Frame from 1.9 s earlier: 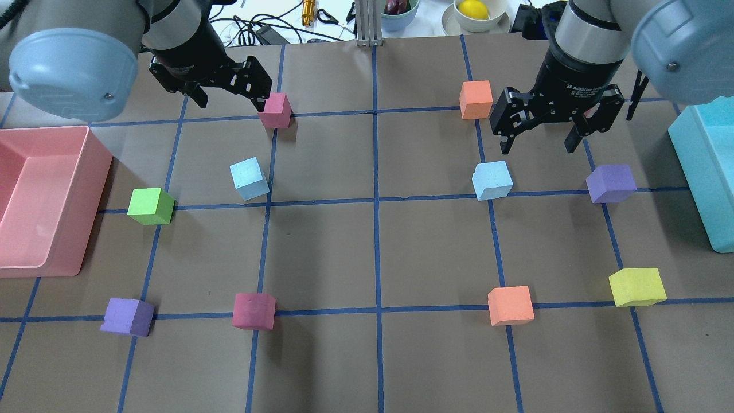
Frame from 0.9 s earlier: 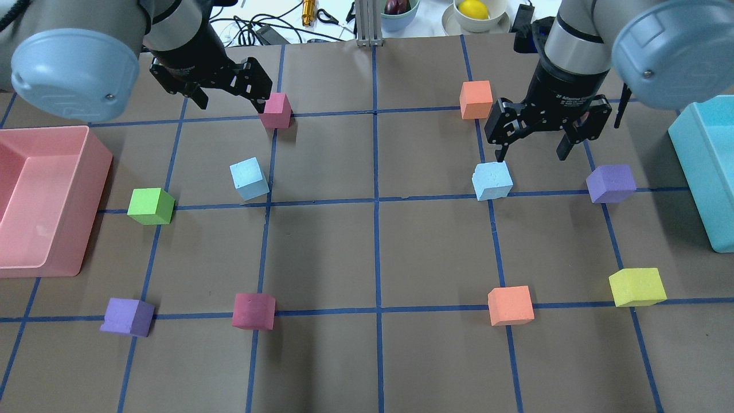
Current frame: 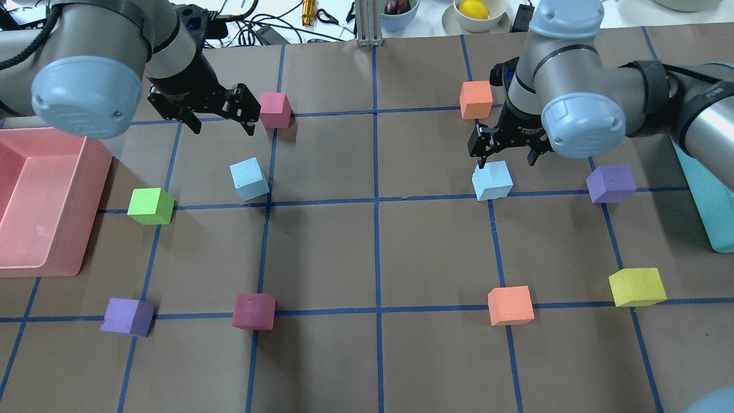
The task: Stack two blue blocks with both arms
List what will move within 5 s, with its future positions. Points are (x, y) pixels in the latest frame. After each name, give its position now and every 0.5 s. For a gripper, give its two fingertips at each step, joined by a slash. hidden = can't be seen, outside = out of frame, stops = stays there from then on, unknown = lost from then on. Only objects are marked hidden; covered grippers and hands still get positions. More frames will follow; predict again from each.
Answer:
light blue block: (249, 179) (249, 179) (249, 179) (249, 179) (249, 179) (249, 179) (251, 180) (250, 176) (247, 165) (246, 156) (252, 141)
light blue block: (492, 180) (493, 181) (493, 181) (491, 174) (480, 148) (453, 120) (405, 110) (386, 113) (381, 118) stops
robot's left gripper: (204, 130)/(252, 131) (208, 133)/(253, 132) (215, 140)/(259, 138) (217, 147)/(260, 143) (220, 160)/(261, 154) (228, 177)/(267, 169) (238, 182)/(266, 177) (240, 177)/(262, 175) (237, 164)/(259, 164) (238, 157)/(260, 156) (242, 141)/(264, 140)
robot's right gripper: (482, 164)/(527, 161) (478, 183)/(521, 181) (474, 180)/(514, 178) (477, 181)/(507, 179) (477, 145)/(499, 144) (442, 116)/(464, 117) (397, 106)/(418, 108) (379, 111)/(399, 113) (371, 118)/(391, 120) (365, 118)/(397, 120) (373, 101)/(411, 104)

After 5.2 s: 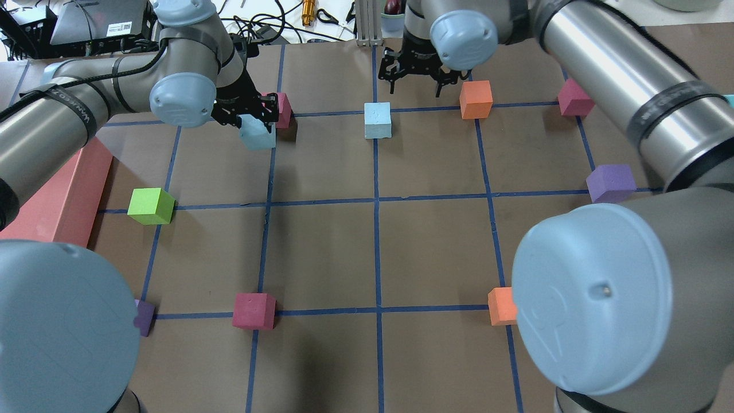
light blue block: (257, 132) (303, 117) (348, 102) (366, 99) (371, 102) stops
robot's left gripper: (247, 132)/(269, 130) (291, 109)/(313, 104) (345, 94)/(368, 89) (360, 107)/(383, 103) (364, 106)/(387, 103) (365, 106)/(387, 103) (365, 106)/(386, 103) (365, 106)/(387, 103) (358, 104)/(393, 100) (331, 86)/(372, 82) (231, 61)/(280, 60)
robot's right gripper: (394, 92)/(435, 95) (465, 74)/(513, 78) (495, 91)/(548, 97) (500, 110)/(556, 116) (502, 113)/(559, 119) (509, 117)/(568, 122) (511, 115)/(571, 119) stops

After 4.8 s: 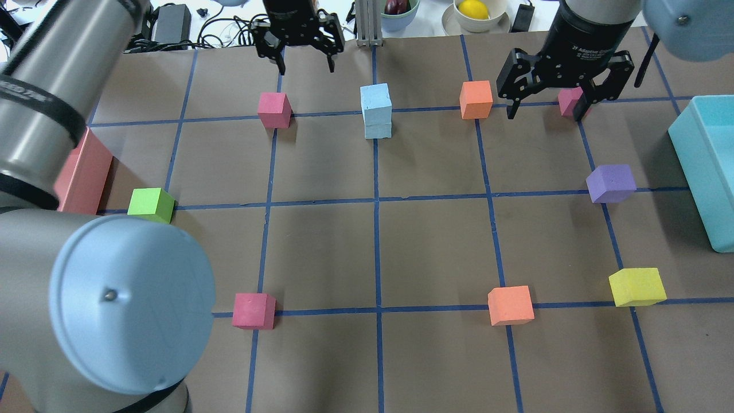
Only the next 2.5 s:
robot's left gripper: (284, 73)/(329, 70) (192, 64)/(244, 66) (183, 90)/(235, 92) (185, 123)/(242, 125) stops

